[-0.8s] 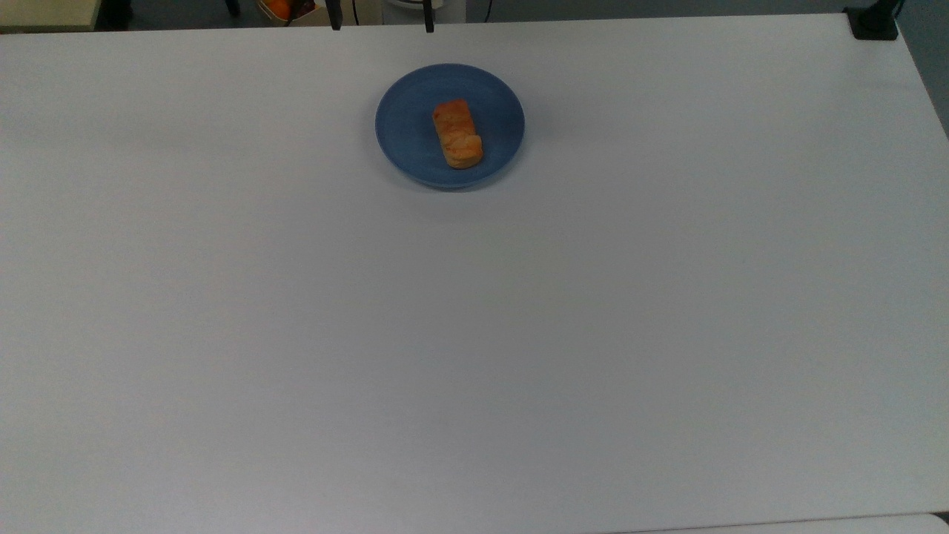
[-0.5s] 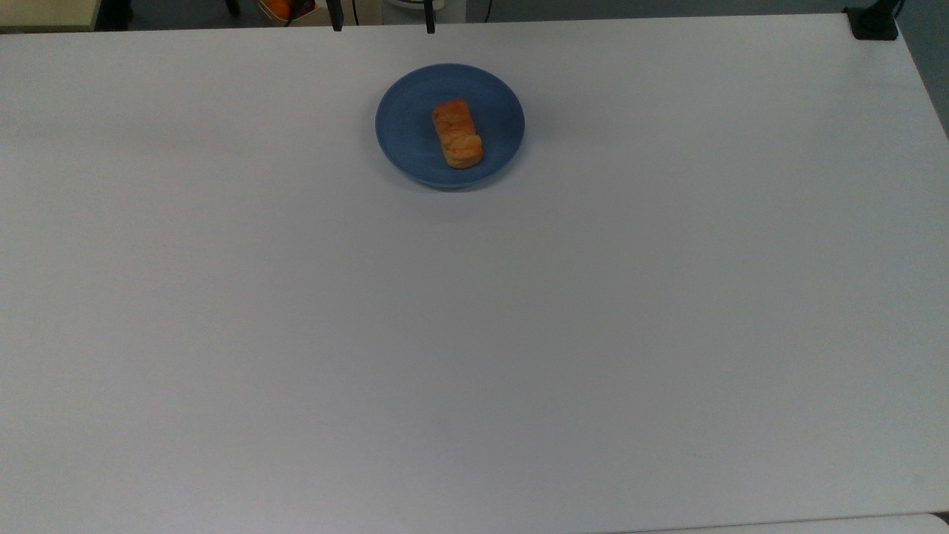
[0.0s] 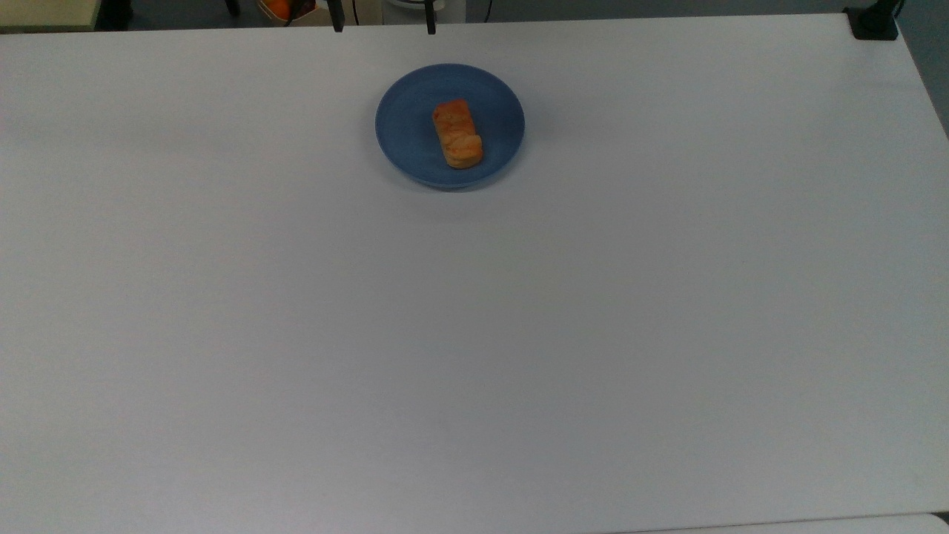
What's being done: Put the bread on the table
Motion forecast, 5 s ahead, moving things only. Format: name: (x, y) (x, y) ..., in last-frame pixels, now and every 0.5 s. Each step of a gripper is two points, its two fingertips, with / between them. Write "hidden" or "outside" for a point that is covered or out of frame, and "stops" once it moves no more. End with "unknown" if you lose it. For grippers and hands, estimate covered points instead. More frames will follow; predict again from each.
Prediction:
golden bread piece: (457, 133) (457, 133) (457, 133) (457, 133) (457, 133) (457, 133) (457, 133) (452, 128) (444, 103) (469, 67) (569, 30)
gripper: (341, 18)/(424, 22) (358, 32)/(437, 33) (389, 25)/(462, 10) (409, 49)/(472, 30) (428, 87)/(485, 69) (436, 122)/(492, 108) (435, 137)/(485, 126) (446, 135)/(467, 131) (434, 101)/(452, 98) (443, 67)/(463, 63) (572, 30)/(592, 24)

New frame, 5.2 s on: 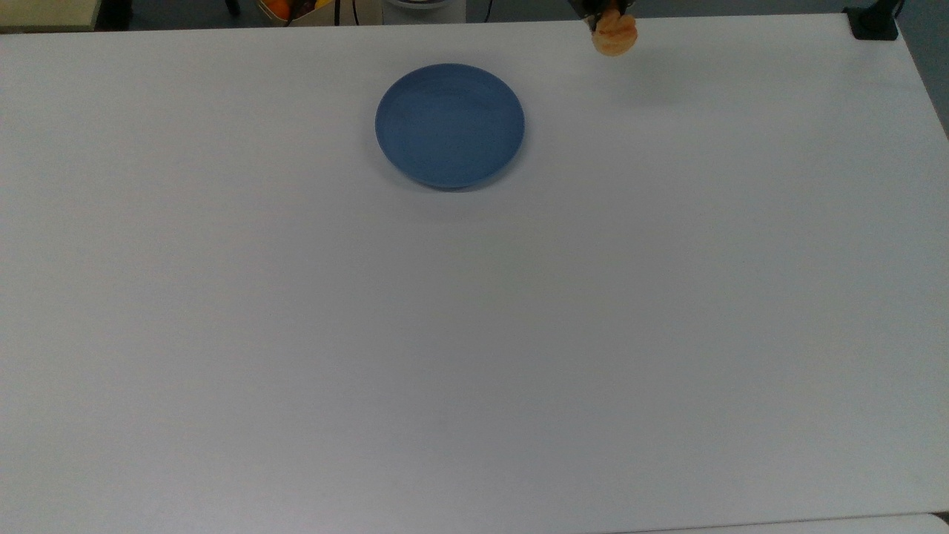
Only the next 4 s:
golden bread piece: (608, 18) (662, 70) (686, 103) (688, 116) stops
gripper: (600, 26)/(621, 20) (651, 76)/(671, 72) (678, 113)/(697, 108) (679, 128)/(702, 122) (661, 126)/(718, 113) (608, 72)/(673, 69) outside outside (368, 39)/(449, 33)

